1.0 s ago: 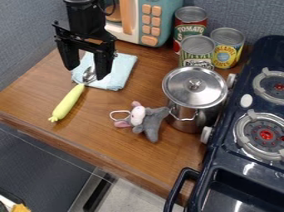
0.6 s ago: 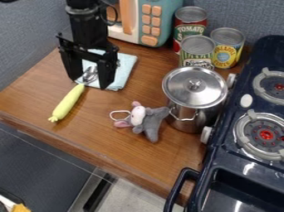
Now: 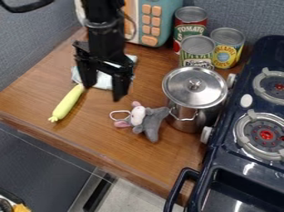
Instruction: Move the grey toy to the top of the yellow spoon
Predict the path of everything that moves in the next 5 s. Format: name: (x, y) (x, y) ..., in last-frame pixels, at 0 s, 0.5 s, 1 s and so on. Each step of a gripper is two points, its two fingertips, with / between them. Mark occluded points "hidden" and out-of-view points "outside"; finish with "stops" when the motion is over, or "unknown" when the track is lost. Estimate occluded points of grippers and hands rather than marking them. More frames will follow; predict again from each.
grey plush mouse: (144, 120) (144, 120) (144, 120) (144, 120) (144, 120) (144, 120) (142, 119) (131, 108) (113, 91) (95, 73) (92, 68)
black robot gripper: (89, 86)/(118, 100) (107, 92)/(136, 105) (117, 98)/(146, 112) (118, 103)/(147, 119) (120, 109)/(147, 126) (124, 113)/(147, 126) (125, 117)/(137, 124) (114, 107)/(123, 112) (95, 89)/(104, 93) (77, 71)/(85, 75) (74, 66)/(83, 69)

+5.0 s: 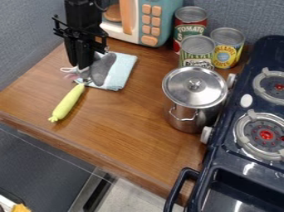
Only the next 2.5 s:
grey plush mouse: (92, 68) (87, 68) (88, 75) (90, 87) (90, 89) (91, 91)
black robot gripper: (74, 66)/(83, 69) (69, 66)/(78, 69) (71, 73)/(80, 76) (74, 86)/(83, 90) (72, 86)/(87, 92) (68, 83)/(91, 93)

